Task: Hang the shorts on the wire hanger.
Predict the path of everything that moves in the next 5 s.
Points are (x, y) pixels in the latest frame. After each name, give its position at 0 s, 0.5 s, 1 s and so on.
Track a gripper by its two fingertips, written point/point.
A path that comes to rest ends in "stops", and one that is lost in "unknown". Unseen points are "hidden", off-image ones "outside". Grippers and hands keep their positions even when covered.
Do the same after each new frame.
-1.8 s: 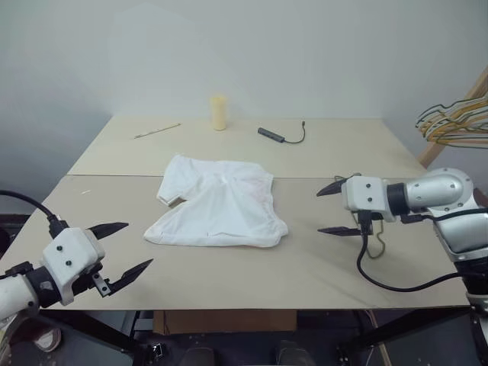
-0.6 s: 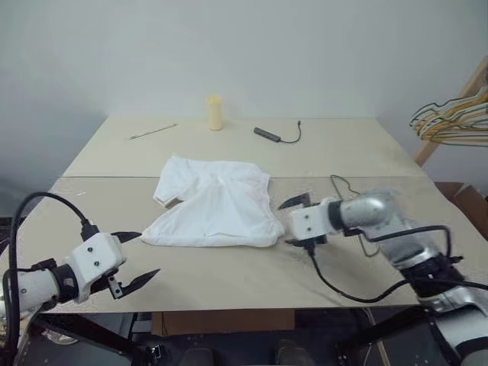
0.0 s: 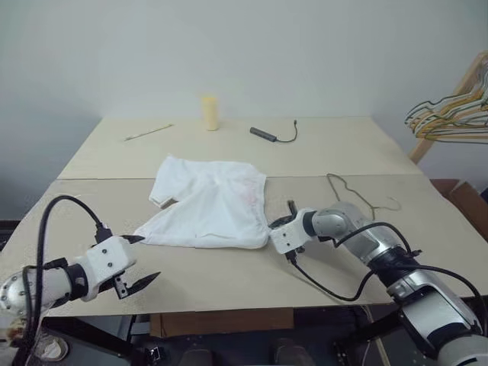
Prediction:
white shorts: (209, 207) (207, 207) (205, 208) (203, 209) (206, 230) (208, 246) (208, 252) (205, 255) (196, 259) stops
green wire hanger: (359, 210) (358, 210) (355, 208) (351, 206) (356, 208) (356, 208) (355, 208) (351, 206) (337, 200) (334, 200) (324, 191)
left gripper: (145, 238)/(161, 272) (149, 232)/(158, 247) (147, 243)/(153, 252) (145, 253)/(147, 257) (138, 301)/(141, 305) (138, 321)/(140, 325) (150, 279)/(153, 304) (172, 218)/(180, 262) (188, 204)/(198, 247) (193, 201)/(203, 245) (194, 192)/(208, 232)
right gripper: (268, 226)/(271, 231) (268, 226)/(269, 230) (270, 223)/(271, 226) (272, 220)/(273, 223) (284, 245)/(285, 248) (293, 263)/(295, 267) (310, 230)/(304, 246) (325, 194)/(307, 212) (332, 211)/(312, 221) (330, 218)/(324, 222) (324, 214)/(321, 216)

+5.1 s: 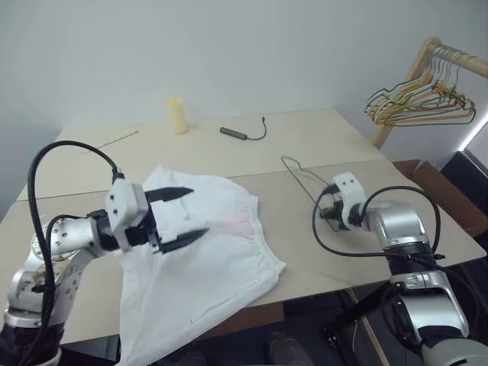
green wire hanger: (322, 188) (233, 130) (223, 130) (224, 134) (206, 133) (192, 131) (196, 130) (197, 129) (201, 127) (255, 164) (309, 216)
left gripper: (194, 190)/(209, 229) (206, 117)/(209, 120) (194, 113)/(196, 115) (195, 117)/(197, 119) (174, 116)/(177, 118) (150, 113)/(153, 116) (154, 111)/(157, 114) (155, 109)/(158, 112) (158, 108)/(160, 115) (183, 161)/(190, 183) (202, 204)/(212, 236)
right gripper: (323, 213)/(320, 215) (262, 178)/(260, 181) (253, 180)/(252, 182) (255, 177)/(248, 188) (270, 190)/(261, 211) (273, 207)/(272, 230) (254, 209)/(253, 229) (246, 216)/(244, 223) (245, 218)/(243, 221) (282, 235)/(281, 238) (326, 266)/(325, 269)

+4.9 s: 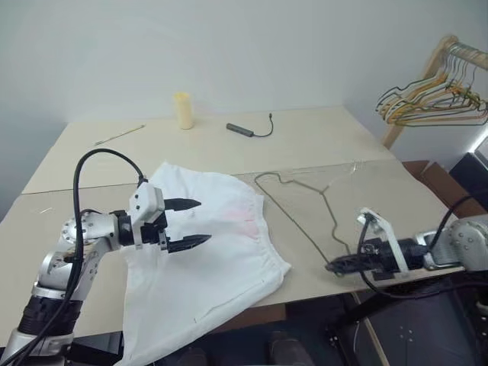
white shorts: (200, 258) (197, 258) (194, 259) (193, 259) (193, 259) (193, 259) (194, 259) (199, 257) (202, 244) (198, 247) (195, 252)
green wire hanger: (310, 214) (309, 221) (308, 227) (309, 231) (304, 231) (291, 225) (278, 217) (271, 211) (268, 190) (251, 186) (232, 187)
left gripper: (201, 204)/(211, 236) (206, 206)/(215, 239) (211, 208)/(218, 242) (212, 210)/(219, 244) (212, 211)/(219, 245) (211, 212)/(218, 246) (213, 214)/(221, 248) (216, 213)/(224, 247) (214, 202)/(223, 237) (188, 144)/(197, 186) (183, 156)/(182, 193)
right gripper: (326, 265)/(325, 268) (326, 270)/(325, 273) (326, 276)/(325, 279) (327, 278)/(327, 281) (324, 279)/(324, 282) (317, 272)/(317, 275) (306, 260)/(307, 263) (295, 252)/(296, 255) (289, 236)/(289, 239) (285, 226)/(285, 229) (274, 221)/(274, 224)

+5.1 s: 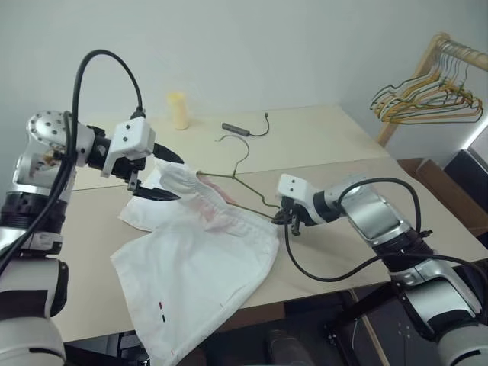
white shorts: (194, 252) (194, 253) (188, 256) (187, 256) (182, 255) (178, 254) (178, 253) (189, 252) (201, 251) (207, 244) (210, 242)
green wire hanger: (228, 188) (226, 188) (225, 189) (223, 190) (218, 185) (213, 179) (211, 177) (208, 181) (206, 185) (209, 182) (213, 180)
left gripper: (184, 162)/(180, 198) (191, 170)/(190, 194) (192, 174)/(195, 190) (189, 178)/(194, 188) (184, 175)/(189, 184) (179, 172)/(184, 181) (176, 171)/(180, 180) (174, 175)/(179, 184) (173, 179)/(178, 188) (175, 176)/(179, 185) (177, 174)/(182, 183)
right gripper: (271, 220)/(271, 223) (272, 220)/(272, 223) (272, 220)/(272, 223) (273, 211)/(269, 218) (263, 221)/(260, 226) (253, 230)/(252, 234) (252, 231)/(252, 233) (268, 219)/(267, 221) (284, 207)/(283, 210) (270, 188)/(269, 192) (261, 179)/(257, 189)

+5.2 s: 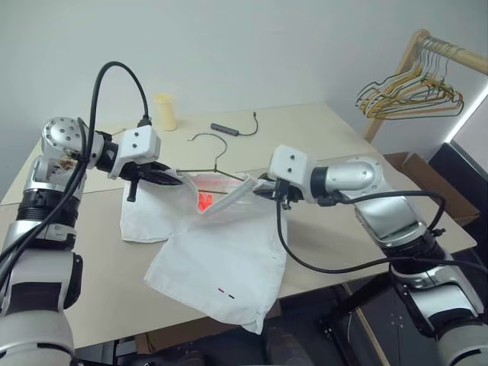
white shorts: (210, 242) (211, 244) (212, 244) (214, 242) (265, 219) (319, 208) (372, 192) (407, 181) (412, 184) stops
green wire hanger: (213, 181) (215, 181) (217, 181) (221, 178) (296, 149) hidden hidden hidden hidden hidden hidden
left gripper: (178, 175)/(183, 184) (180, 175)/(185, 185) (181, 172)/(185, 186) (181, 158)/(182, 190) (169, 115)/(185, 146) (173, 105)/(189, 140) (173, 102)/(189, 139) (174, 100)/(190, 138) (176, 102)/(192, 140) (177, 105)/(193, 144) (177, 108)/(192, 146)
right gripper: (258, 178)/(253, 192) (262, 177)/(251, 202) (261, 187)/(251, 198) (262, 192)/(256, 198) (315, 178)/(313, 182) outside outside outside outside outside outside

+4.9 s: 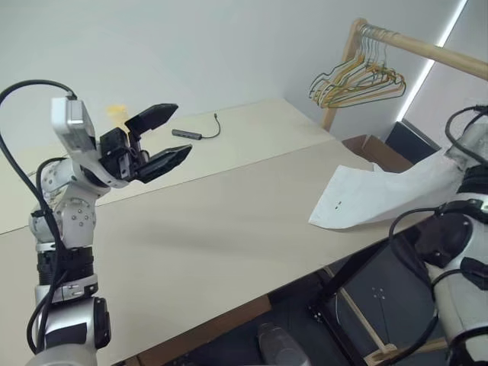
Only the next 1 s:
white shorts: (412, 185) (410, 185) (423, 194)
left gripper: (178, 106)/(192, 146) (175, 114)/(192, 149) (159, 177)/(181, 202)
right gripper: outside (474, 61)/(431, 70) (319, 116)/(284, 146)

